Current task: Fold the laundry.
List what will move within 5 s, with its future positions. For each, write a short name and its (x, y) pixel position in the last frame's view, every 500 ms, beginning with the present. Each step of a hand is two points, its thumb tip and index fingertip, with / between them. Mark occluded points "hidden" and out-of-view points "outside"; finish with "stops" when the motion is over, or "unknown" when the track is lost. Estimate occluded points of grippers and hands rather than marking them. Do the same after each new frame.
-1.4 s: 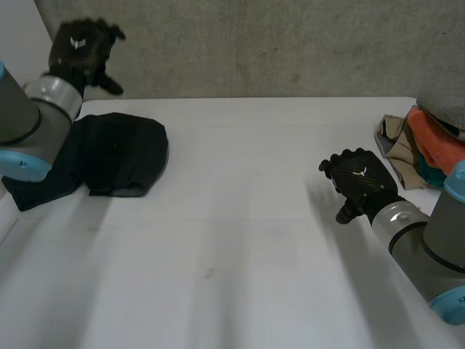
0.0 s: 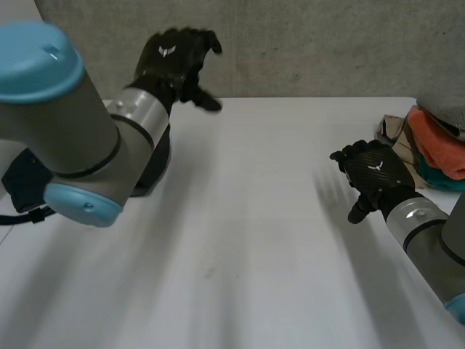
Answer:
dark navy shorts: (93, 157) (93, 157) (96, 150) (183, 182) (267, 212) (267, 206) (268, 196) (269, 186) (270, 182) (270, 182) (239, 102)
left robot hand: (219, 108)/(219, 52) (116, 145)/(120, 119) (104, 132)/(107, 111) (164, 156)/(175, 112) (220, 177)/(240, 112) (202, 171)/(228, 105) (211, 183)/(235, 109) (220, 196)/(241, 114) (201, 229)/(219, 161) (209, 241)/(220, 199) outside
right robot hand: (352, 220)/(331, 157) (343, 243)/(318, 183) (342, 249)/(318, 190) (358, 236)/(343, 175) (370, 227)/(366, 164) (342, 234)/(347, 170) (353, 184)/(356, 118) (365, 133)/(365, 66) (332, 202)/(329, 136) (282, 250)/(295, 200) outside

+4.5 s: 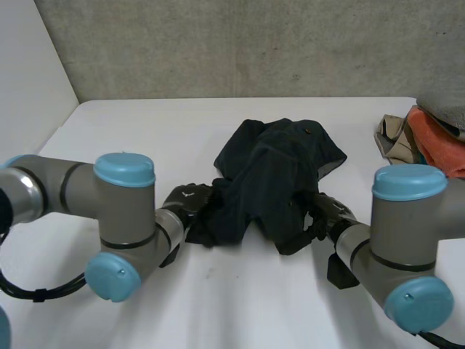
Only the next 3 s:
dark navy shorts: (270, 182) (239, 102) (230, 176) (231, 211) (231, 212) (231, 200) (235, 178)
left robot hand: (209, 241)/(220, 199) outside (155, 120)/(158, 102) (151, 140)/(160, 92) (153, 309)/(181, 256) (159, 261)/(175, 238) (140, 153)/(151, 129)
right robot hand: (282, 250)/(295, 200) outside (312, 120)/(307, 100) (333, 132)/(308, 74) (352, 275)/(308, 230) (321, 222)/(301, 200) (328, 146)/(313, 125)

